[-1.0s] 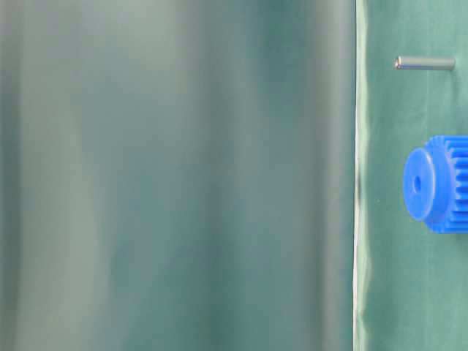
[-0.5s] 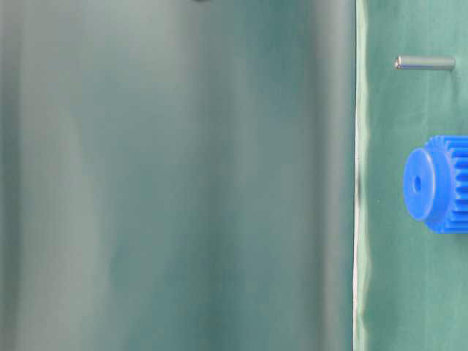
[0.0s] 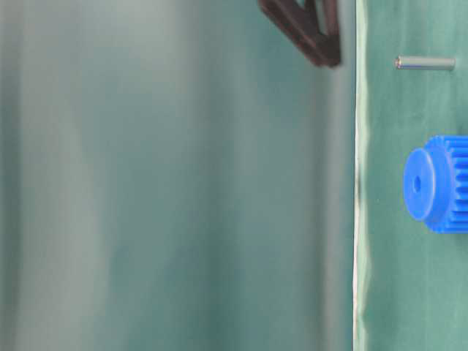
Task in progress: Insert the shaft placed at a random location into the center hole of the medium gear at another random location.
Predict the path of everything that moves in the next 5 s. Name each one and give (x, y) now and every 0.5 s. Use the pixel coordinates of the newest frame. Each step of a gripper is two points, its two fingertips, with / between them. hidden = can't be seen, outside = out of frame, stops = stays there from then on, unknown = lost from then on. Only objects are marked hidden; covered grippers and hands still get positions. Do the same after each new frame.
silver metal shaft: (425, 63) (425, 63) (425, 63) (397, 61) (354, 77) (350, 127) (345, 176) (358, 185) (378, 185) (387, 189) (379, 180)
black gripper: (334, 64)/(320, 62) (400, 75)/(378, 69) (406, 73)/(390, 69) (374, 69)/(367, 67) (328, 86)/(323, 84) (323, 135)/(318, 133) (318, 185)/(314, 182) (331, 195)/(326, 192) (350, 198)/(345, 195) (360, 205)/(355, 201) (351, 193)/(346, 190)

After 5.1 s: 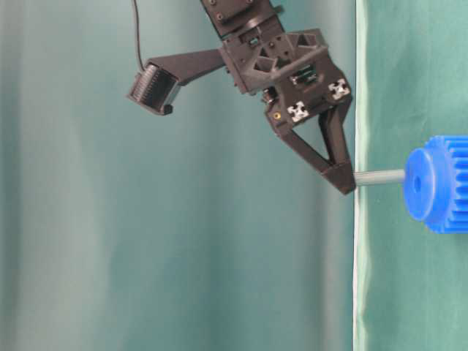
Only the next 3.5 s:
silver metal shaft: (377, 178) (372, 179) (391, 186) (388, 188) (367, 189) (388, 187) hidden hidden
black gripper: (349, 191)/(344, 188) (344, 192)/(340, 189) (364, 202)/(360, 200) (360, 202)/(356, 199) (339, 202)/(335, 199) (360, 201)/(356, 198) (398, 197)/(393, 195) (412, 196)/(407, 193)

